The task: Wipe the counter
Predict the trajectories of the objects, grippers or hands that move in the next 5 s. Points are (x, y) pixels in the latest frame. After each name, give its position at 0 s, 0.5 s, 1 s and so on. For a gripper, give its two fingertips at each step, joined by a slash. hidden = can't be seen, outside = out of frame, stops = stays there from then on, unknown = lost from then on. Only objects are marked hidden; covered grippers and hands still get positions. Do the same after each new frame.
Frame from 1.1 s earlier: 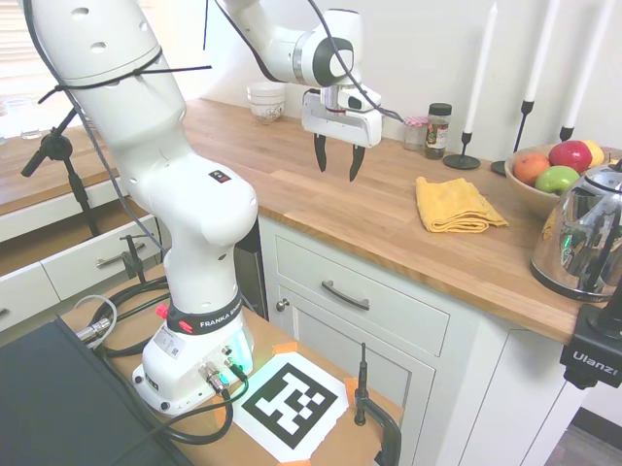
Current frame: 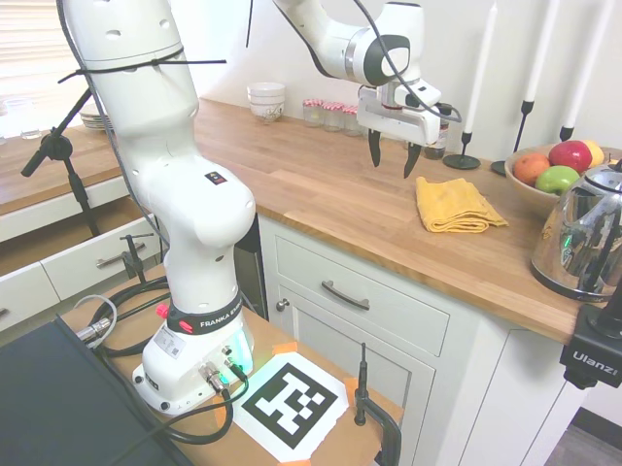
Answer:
yellow cloth: (455, 207) (455, 207) (455, 207) (455, 207) (455, 207) (457, 207) (459, 208) (462, 208) (465, 208) (457, 205) (441, 201)
gripper: (402, 173)/(376, 163) (441, 174)/(413, 163) (463, 180)/(434, 169) (474, 187)/(445, 175) (476, 198)/(447, 186) (476, 201)/(448, 189) (480, 203)/(452, 191) (481, 204)/(462, 195) (478, 202)/(469, 198) (473, 199)/(471, 198) (449, 192)/(446, 191)

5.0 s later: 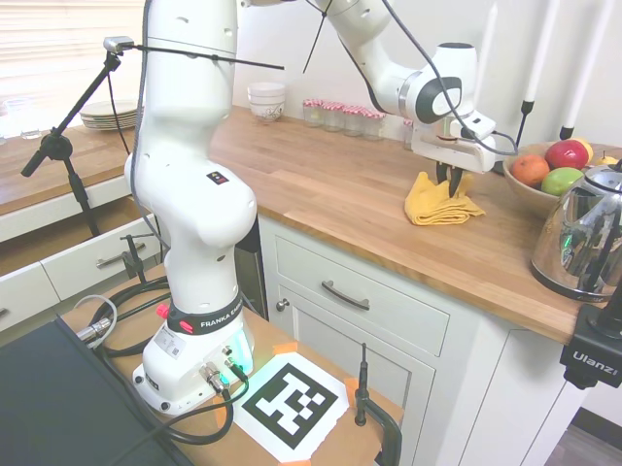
yellow cloth: (441, 201) (412, 190) (376, 179) (343, 171) (321, 166) (320, 165) (340, 171) (378, 182) (416, 194) (438, 202) (438, 203)
gripper: (449, 192)/(446, 191) (419, 181)/(417, 180) (384, 170)/(382, 169) (343, 160)/(341, 160) (329, 157)/(327, 157) (325, 157)/(323, 157) (355, 162)/(353, 161) (403, 175)/(401, 174) (438, 189)/(436, 188) (448, 193)/(446, 192) (448, 194)/(442, 191)

